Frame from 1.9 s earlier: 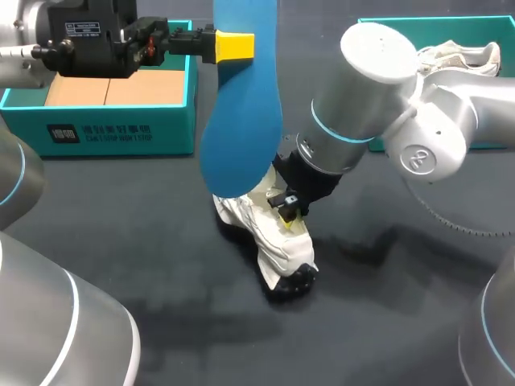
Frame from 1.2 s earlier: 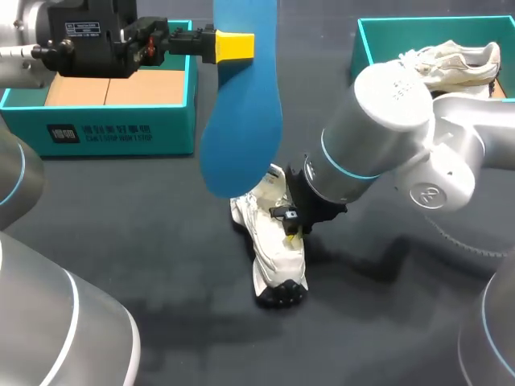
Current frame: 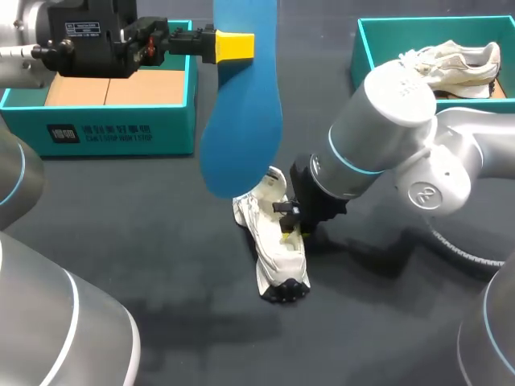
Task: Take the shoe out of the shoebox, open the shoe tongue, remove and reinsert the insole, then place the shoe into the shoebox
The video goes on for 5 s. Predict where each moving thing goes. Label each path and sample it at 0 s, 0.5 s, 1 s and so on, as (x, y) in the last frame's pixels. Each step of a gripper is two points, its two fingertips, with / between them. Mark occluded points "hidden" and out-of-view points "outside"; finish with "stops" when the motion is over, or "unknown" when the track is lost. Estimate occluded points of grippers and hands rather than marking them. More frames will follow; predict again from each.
black and blue insole: (243, 90) (243, 90) (243, 90) (243, 90) (234, 63) (232, 51) (236, 53) (235, 69) (234, 90) (237, 116) (244, 123)
robot's left gripper: (254, 44)/(254, 45) (254, 44)/(254, 45) (254, 44)/(254, 45) (254, 44)/(254, 45) (238, 14)/(238, 16) (240, 39)/(240, 42) (243, 52)/(243, 57) (249, 88)/(249, 91) (249, 107)/(249, 110) (252, 142)/(252, 144) (257, 145)/(257, 147)
robot's right gripper: (282, 235)/(292, 235) (264, 225)/(301, 227) (283, 218)/(314, 221) (298, 197)/(317, 204) (313, 195)/(326, 205) (325, 166)/(332, 184) (330, 161)/(337, 180) (338, 128)/(343, 155) (340, 125)/(343, 153) (342, 95)/(343, 129) (340, 96)/(341, 130)

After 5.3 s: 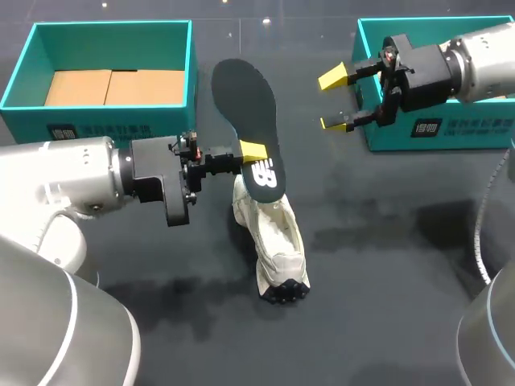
black and blue insole: (251, 129) (270, 129) (275, 131) (276, 132) (275, 133) (275, 133) (274, 132) (276, 136) (278, 145) stops
robot's left gripper: (266, 154)/(265, 156) (284, 154)/(284, 156) (292, 152)/(292, 154) (291, 153)/(290, 154) (291, 154)/(290, 156) (291, 155)/(290, 157) (290, 157)/(289, 158) (270, 136)/(262, 159) (232, 116)/(213, 148) (221, 89)/(197, 123) (233, 51)/(198, 89)
robot's right gripper: (319, 85)/(321, 120) (289, 92)/(292, 126) (282, 105)/(284, 130) (278, 113)/(279, 128) (275, 117)/(275, 125) (274, 121)/(274, 124) (274, 124)/(274, 125) (276, 128)/(276, 130) (278, 137)/(278, 139) stops

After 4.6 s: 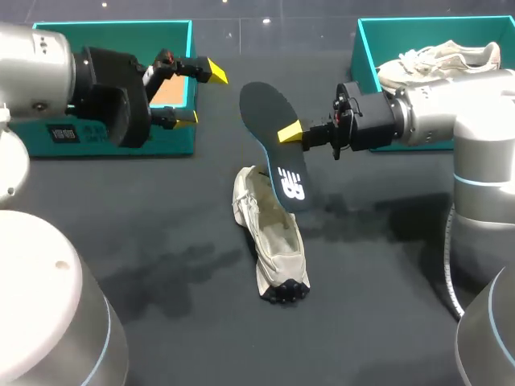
robot's left gripper: (223, 79)/(197, 115) (236, 45)/(199, 84) (267, 17)/(223, 55) (298, 12)/(246, 38) (305, 30)/(250, 39) (307, 34)/(253, 36) (287, 41)/(234, 55) (257, 56)/(206, 80) (250, 59)/(205, 91) (234, 92)/(195, 120) (231, 103)/(202, 135)

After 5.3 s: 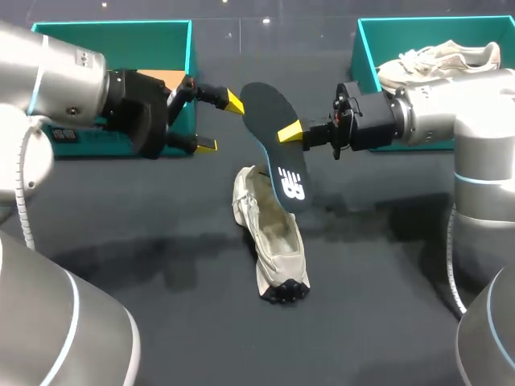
black and blue insole: (278, 145) (278, 145) (278, 144) (276, 147) (273, 152) (270, 156) (270, 159) (261, 164) (245, 183) (237, 211) (234, 237)
robot's left gripper: (241, 112)/(218, 145) (238, 117)/(226, 154) (258, 117)/(253, 155) (265, 118)/(260, 149) (268, 125)/(264, 145) (270, 132)/(267, 146) (270, 138)/(269, 140) (261, 143)/(261, 145) (249, 162)/(248, 165) (240, 189)/(239, 191) (242, 215)/(241, 217)
robot's right gripper: (278, 137)/(278, 139) (278, 137)/(278, 139) (278, 137)/(278, 139) (271, 142)/(271, 143) (271, 144)/(271, 146) (269, 147)/(269, 149) (269, 148)/(269, 151) (278, 137)/(279, 160) (300, 129)/(303, 154) (321, 147)/(331, 153) (320, 168)/(335, 163)

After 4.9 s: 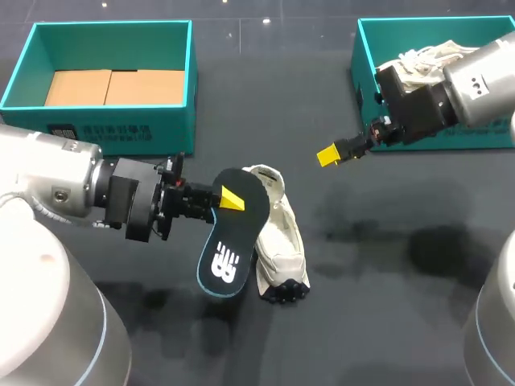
black and blue insole: (235, 232) (232, 259) (225, 244) (229, 238) (235, 235) (242, 233) (248, 231) (251, 235) (254, 238) (260, 240) (276, 234)
robot's left gripper: (243, 207)/(242, 210) (240, 243)/(239, 247) (239, 238)/(238, 242) (238, 237)/(238, 241) (243, 240)/(243, 243) (251, 237)/(251, 241) (262, 236)/(262, 239) (271, 239)/(270, 243) (269, 244)/(269, 248) (272, 243)/(272, 246) (285, 240)/(285, 243)
robot's right gripper: (319, 159)/(332, 158) (336, 192)/(354, 177) (339, 204)/(358, 187) (327, 230)/(343, 206) (329, 236)/(342, 208) (332, 251)/(336, 214) (331, 257)/(328, 216) (327, 260)/(322, 219) (318, 261)/(315, 221) stops

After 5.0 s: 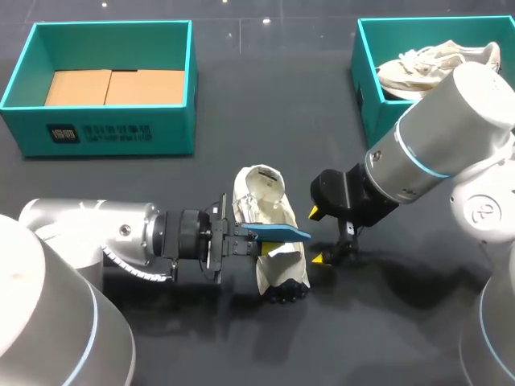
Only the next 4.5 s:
black and blue insole: (276, 234) (286, 230) (284, 227) (282, 230) (278, 234) (280, 231) (279, 231) (280, 233) (281, 235) (283, 241)

